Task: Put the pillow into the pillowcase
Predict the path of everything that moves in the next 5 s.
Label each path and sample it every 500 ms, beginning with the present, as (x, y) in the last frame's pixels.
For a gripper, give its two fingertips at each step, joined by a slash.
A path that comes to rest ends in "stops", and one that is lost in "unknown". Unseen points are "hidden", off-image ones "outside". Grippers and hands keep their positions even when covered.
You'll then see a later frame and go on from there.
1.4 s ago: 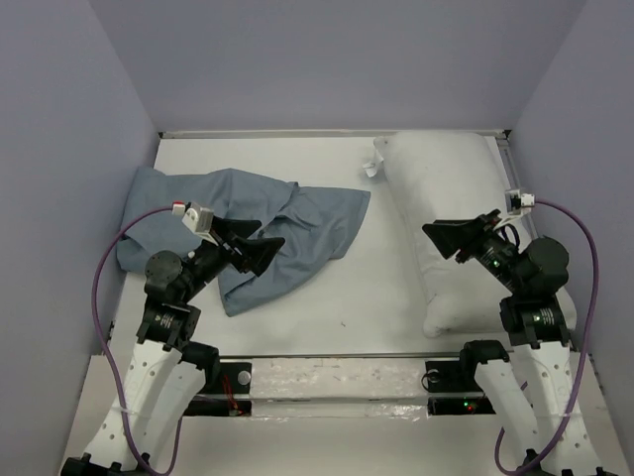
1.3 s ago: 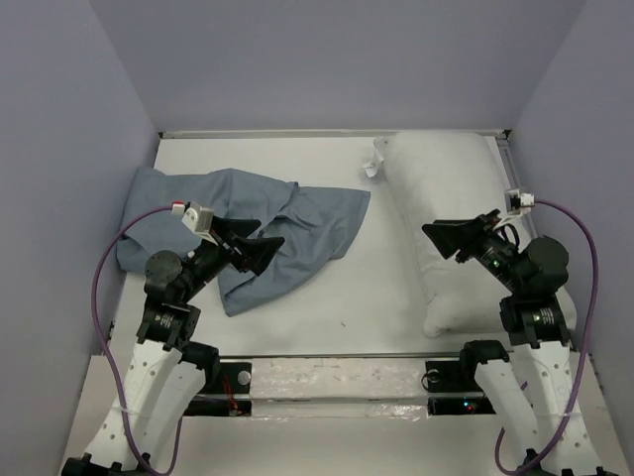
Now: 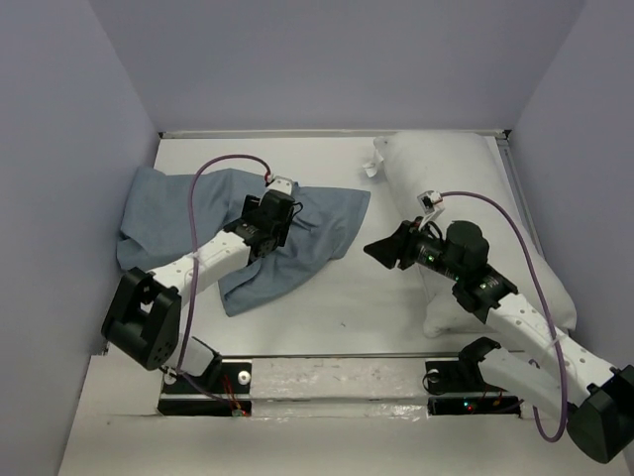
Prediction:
white pillow: (466, 236) (466, 236) (466, 236) (466, 236) (466, 235) (455, 237) (421, 255) (387, 280) (378, 291) (382, 284) (385, 275)
blue-grey pillowcase: (243, 228) (241, 228) (240, 227) (239, 228) (241, 229) (241, 229) (234, 229) (228, 226) (226, 223) (223, 219) (221, 215)
robot's left gripper: (250, 225)/(273, 231) (259, 219)/(266, 221) (264, 187)/(264, 187) (275, 196)/(275, 196) (280, 197)/(280, 197) (283, 197)/(283, 197) (271, 185)/(271, 185) (275, 180)/(275, 180) (273, 183)/(273, 183) (278, 193)/(278, 193) (258, 187)/(258, 187)
robot's right gripper: (362, 248)/(370, 244) (360, 251)/(368, 246) (341, 250)/(353, 244) (359, 162)/(389, 156) (408, 155)/(437, 153) (416, 161)/(416, 161) (360, 238)/(360, 238) (328, 271)/(328, 271) (309, 270)/(309, 270) (302, 255)/(302, 255) (309, 222)/(309, 222)

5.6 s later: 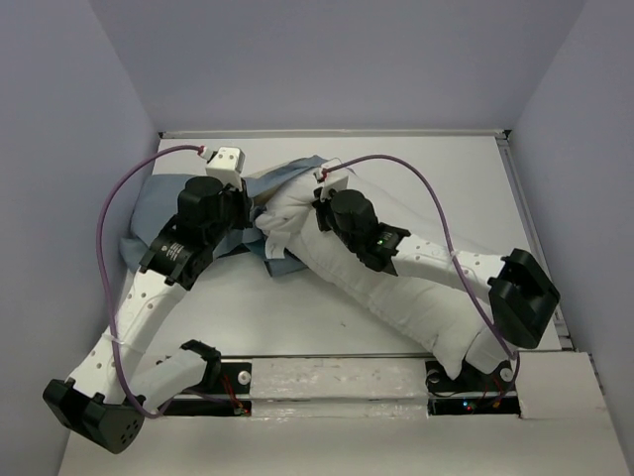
white pillow: (390, 265) (395, 268) (399, 271) (407, 271) (414, 271) (418, 271) (418, 272) (418, 273) (418, 273) (420, 268) (427, 261)
blue-grey pillowcase: (220, 214) (234, 214) (249, 214) (254, 213) (254, 212) (252, 214) (251, 218) (252, 218) (252, 218) (269, 217) (306, 208)
robot's left gripper: (249, 200)/(249, 200) (287, 175)/(287, 175) (316, 157)/(319, 158) (283, 205)/(306, 210) (294, 234)/(320, 243) (316, 228)/(316, 228) (309, 245)/(322, 250) (312, 225)/(332, 232) (318, 226)/(318, 226) (370, 239)/(370, 239) (369, 253)/(369, 253)
robot's right gripper: (318, 198)/(318, 198) (327, 181)/(327, 181) (308, 219)/(308, 219) (337, 203)/(337, 203) (330, 214)/(330, 214) (327, 214)/(327, 214) (312, 213)/(312, 213) (323, 215)/(323, 215) (324, 220)/(324, 220) (323, 200)/(323, 200) (357, 176)/(357, 176)

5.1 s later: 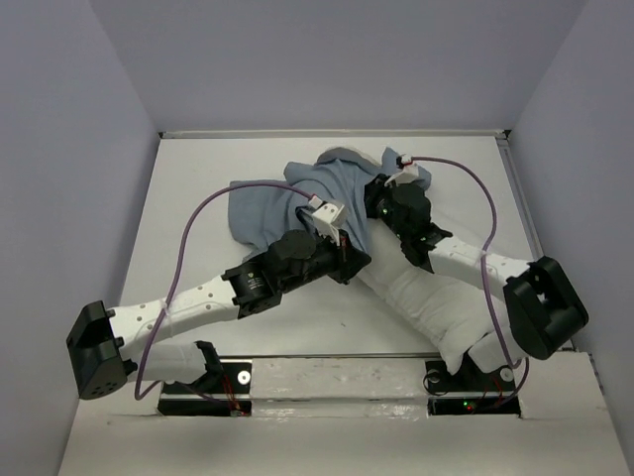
white pillow: (429, 260) (423, 264) (423, 264) (417, 275) (377, 295) (383, 286) (388, 278) (393, 271) (393, 266) (390, 252) (383, 243)
blue-grey pillowcase: (314, 206) (299, 220) (299, 220) (295, 220) (278, 218) (289, 211) (299, 204) (308, 197) (308, 195) (301, 192) (294, 196)
robot's left gripper: (371, 258)/(371, 258) (327, 190)/(353, 199) (339, 194)/(358, 201) (355, 170)/(355, 170) (403, 148)/(412, 151) (320, 198)/(346, 203) (279, 253)/(299, 250) (298, 224)/(314, 221) (307, 217)/(307, 217) (305, 221)/(305, 221) (306, 184)/(306, 184)
robot's right gripper: (350, 188)/(350, 189) (363, 206)/(387, 206) (363, 227)/(391, 222) (343, 237)/(343, 237) (336, 248)/(336, 248) (362, 217)/(362, 217) (378, 202)/(378, 202) (379, 206)/(379, 206) (360, 209)/(388, 202) (330, 234)/(335, 232) (388, 173)/(388, 173)

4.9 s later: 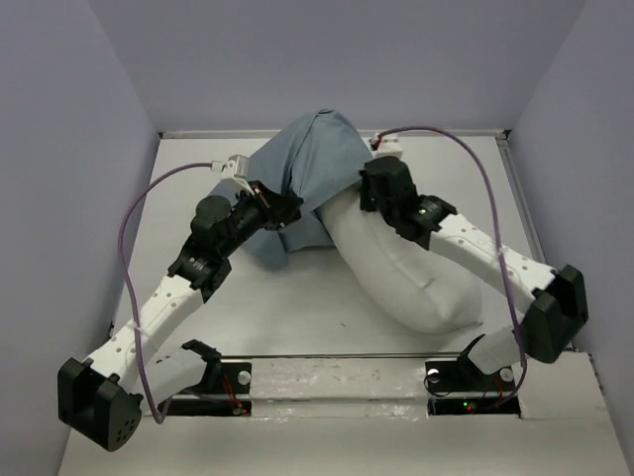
white pillow: (387, 240) (366, 253) (365, 235) (362, 229) (361, 228) (363, 228) (378, 237) (387, 244) (394, 250) stops
blue-grey pillowcase: (295, 190) (289, 217) (288, 219) (281, 226) (277, 230) (281, 224) (293, 211) (301, 204) (307, 198) (304, 199) (300, 200)
robot's left gripper: (302, 198)/(302, 198) (311, 182)/(311, 182) (307, 195)/(307, 195) (304, 242)/(310, 242) (234, 203)/(264, 197) (245, 211)/(245, 211) (275, 174)/(305, 172) (286, 194)/(318, 199) (312, 182)/(336, 190) (323, 185)/(323, 185) (335, 168)/(335, 168)
robot's right gripper: (364, 187)/(364, 187) (325, 208)/(325, 208) (335, 184)/(335, 184) (304, 193)/(304, 193) (332, 219)/(355, 215) (364, 234)/(365, 234) (338, 256)/(338, 256) (341, 242)/(341, 242) (350, 244)/(350, 244) (350, 243)/(350, 243) (339, 219)/(370, 208)

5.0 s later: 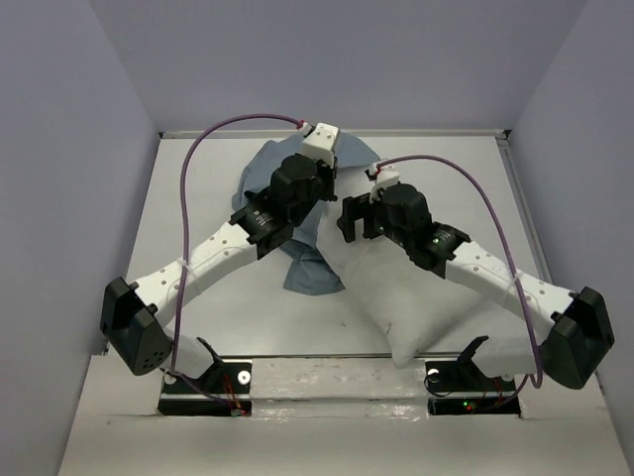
white pillow: (394, 254) (395, 253) (395, 248) (401, 248) (404, 250) (410, 257) (413, 264) (411, 263) (408, 262) (398, 252) (387, 242)
blue-grey pillowcase: (300, 200) (303, 207) (306, 205) (319, 198) (326, 196) (327, 198) (324, 200) (317, 199) (310, 199) (290, 216) (270, 233)
robot's left gripper: (337, 169)/(337, 169) (358, 197)/(358, 197) (381, 201)/(381, 201) (256, 217)/(282, 209) (257, 238)/(274, 229) (245, 173)/(245, 173) (248, 145)/(279, 134) (317, 233)/(348, 242) (338, 223)/(361, 232) (375, 224)/(375, 224) (356, 231)/(356, 231)
robot's right gripper: (339, 219)/(369, 208) (356, 198)/(356, 198) (362, 196)/(362, 196) (385, 192)/(385, 192) (379, 195)/(379, 195) (381, 205)/(381, 205) (371, 212)/(371, 212) (367, 209)/(367, 209) (367, 210)/(367, 210) (371, 192)/(371, 192) (339, 192)/(339, 192)

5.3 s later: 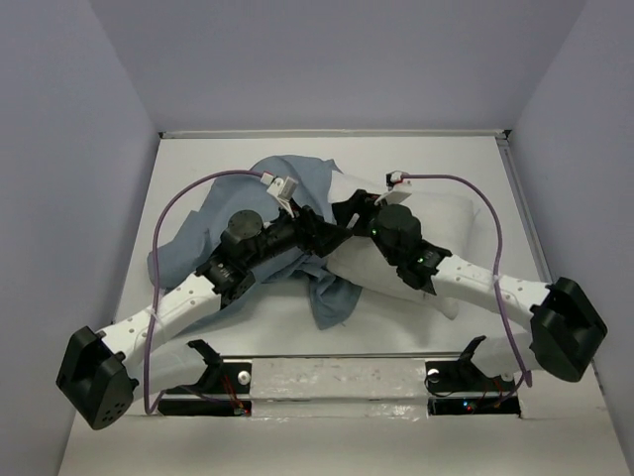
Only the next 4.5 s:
white pillow: (381, 236) (380, 239) (377, 253) (375, 269) (374, 277) (371, 281) (367, 278) (368, 265) (372, 258) (372, 260)
blue-grey pillowcase: (260, 242) (253, 249) (247, 251) (241, 252) (244, 252) (251, 244) (260, 214) (270, 201) (278, 195) (278, 195)
robot's left gripper: (335, 222)/(352, 232) (304, 179)/(334, 185) (295, 176)/(328, 180) (299, 195)/(308, 198) (323, 182)/(323, 182) (350, 178)/(350, 178) (360, 186)/(360, 186) (372, 200)/(386, 203) (281, 242)/(308, 241) (260, 279)/(286, 271)
robot's right gripper: (334, 202)/(356, 205) (360, 210)/(385, 207) (347, 251)/(347, 251) (348, 252)/(348, 252) (341, 209)/(369, 198) (333, 234)/(333, 234) (340, 204)/(340, 204) (353, 190)/(353, 190) (347, 198)/(374, 194) (300, 263)/(328, 241)

